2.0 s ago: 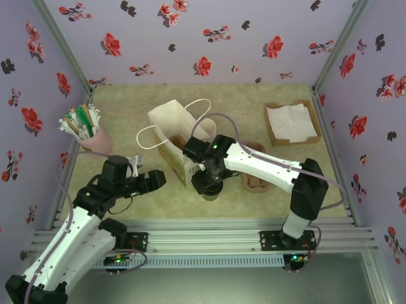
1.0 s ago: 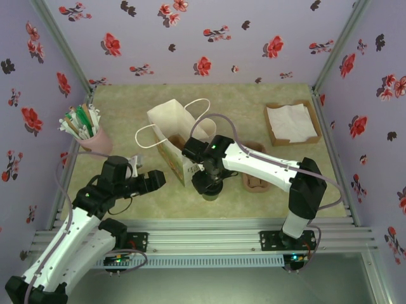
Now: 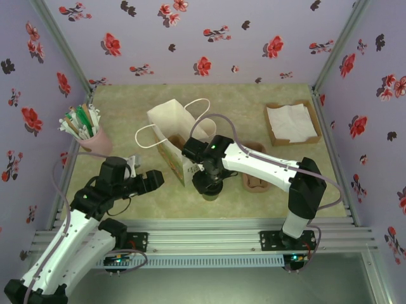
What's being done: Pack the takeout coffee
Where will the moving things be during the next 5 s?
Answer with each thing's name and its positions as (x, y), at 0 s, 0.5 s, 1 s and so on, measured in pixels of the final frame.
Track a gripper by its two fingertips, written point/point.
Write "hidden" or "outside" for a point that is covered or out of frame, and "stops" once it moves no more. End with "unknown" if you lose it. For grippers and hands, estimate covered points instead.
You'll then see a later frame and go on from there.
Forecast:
white paper bag with handles: (178, 143) (178, 143) (178, 143) (178, 143) (178, 143) (185, 149) (193, 156) (199, 162) (203, 165) stops
green coffee cup with black lid: (211, 189) (212, 189) (218, 184) (224, 165) (209, 141) (203, 140) (198, 139) (198, 143) (206, 154) (206, 159) (207, 164)
robot's left gripper: (149, 183)/(163, 177) (141, 177)/(157, 171) (127, 129)/(148, 124) (120, 97)/(135, 89) (142, 108)/(153, 101) (153, 127)/(164, 121) (165, 132)/(175, 127) (176, 137)/(187, 133) stops
robot's right gripper: (204, 188)/(219, 178) (205, 188)/(219, 179) (215, 184)/(230, 176) (224, 170)/(239, 162) (210, 146)/(227, 136) (201, 136)/(218, 126) (194, 139)/(210, 129) (196, 144)/(212, 135) (202, 154)/(218, 145) (203, 162)/(218, 153) (203, 166)/(218, 157)

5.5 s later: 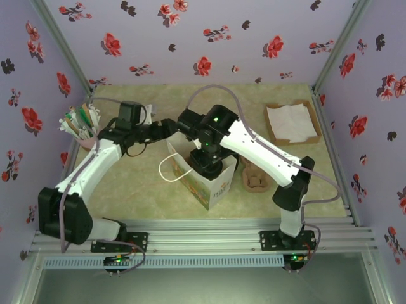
green coffee cup with black lid: (208, 168) (208, 169) (209, 170) (210, 172) (212, 173) (212, 174) stops
robot's left gripper: (162, 134)/(176, 128) (136, 142)/(153, 135) (141, 154)/(152, 152) (147, 165)/(157, 164) (151, 162)/(160, 162) (151, 160)/(160, 160) (152, 160)/(162, 159) (153, 160)/(163, 160) (155, 159)/(164, 159) stops
robot's right gripper: (202, 169)/(216, 160) (201, 170)/(216, 161) (203, 172)/(217, 163) (205, 175)/(219, 165) (208, 178)/(222, 168) (211, 178)/(224, 169) (209, 179)/(223, 169) (209, 179)/(223, 170) (208, 180)/(222, 171) stops

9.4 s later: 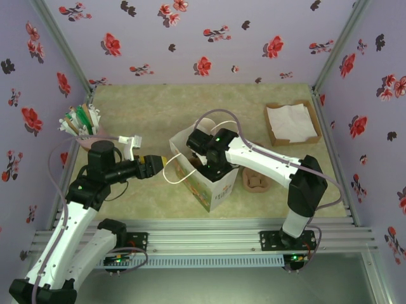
robot's right gripper: (205, 184)/(218, 177) (205, 184)/(218, 177) (203, 185)/(218, 176) (201, 185)/(219, 175) (201, 183)/(219, 172) (200, 180)/(219, 170) (202, 175)/(219, 166) (203, 169)/(218, 162) (207, 165)/(217, 159) (218, 155)/(225, 152) (237, 162)/(249, 158)

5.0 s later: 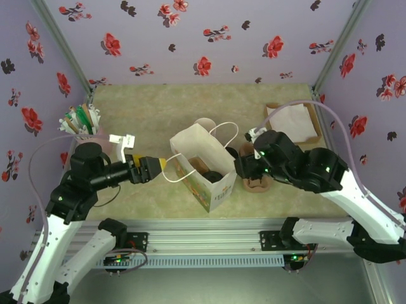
white paper bag with handles: (204, 167) (204, 167) (204, 167) (204, 167) (202, 167) (201, 165) (197, 158) (194, 154) (178, 153) (151, 153) (141, 156)
green coffee cup with black lid: (212, 180) (212, 180) (212, 180) (211, 180) (210, 180) (207, 179) (200, 173) (197, 168) (180, 167) (154, 167) (147, 170)
robot's left gripper: (153, 159)/(166, 161) (143, 172)/(156, 173) (152, 184)/(160, 181) (164, 183)/(169, 179) (171, 175)/(176, 170) (174, 168)/(180, 164) (170, 157)/(176, 152) (167, 149)/(173, 143) (149, 151)/(163, 141) (111, 136)/(134, 126) (114, 142)/(135, 133)
robot's right gripper: (237, 163)/(249, 158) (252, 175)/(266, 173) (248, 185)/(262, 183) (241, 188)/(254, 187) (230, 191)/(243, 191) (221, 192)/(233, 192) (215, 186)/(227, 186) (214, 182)/(227, 182) (230, 178)/(247, 179) (229, 177)/(248, 176) (220, 177)/(239, 175)

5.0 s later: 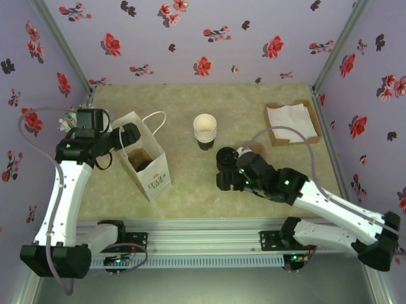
white paper bag with handles: (141, 156) (141, 157) (138, 159) (139, 159) (140, 159) (148, 157) (165, 158) (171, 156) (172, 157) (174, 158) (176, 158)
green coffee cup with black lid: (147, 170) (147, 170) (145, 171) (146, 171) (147, 171) (153, 171) (169, 173) (175, 171) (175, 171) stops
robot's left gripper: (114, 142)/(135, 133) (111, 153)/(134, 143) (110, 155)/(132, 144) (112, 157)/(133, 147) (114, 157)/(135, 147) (125, 154)/(143, 144) (136, 150)/(151, 139) (140, 148)/(154, 138) (147, 150)/(157, 139) (153, 151)/(160, 139) (155, 152)/(162, 143)
robot's right gripper: (220, 178)/(239, 175) (187, 151)/(205, 148) (158, 135)/(176, 133) (147, 130)/(157, 129) (152, 128)/(153, 127) (167, 131)/(168, 131) (184, 133)/(184, 133) (194, 131)/(195, 131) (199, 131)/(200, 131) (202, 131)/(203, 131) (201, 131)/(205, 131)

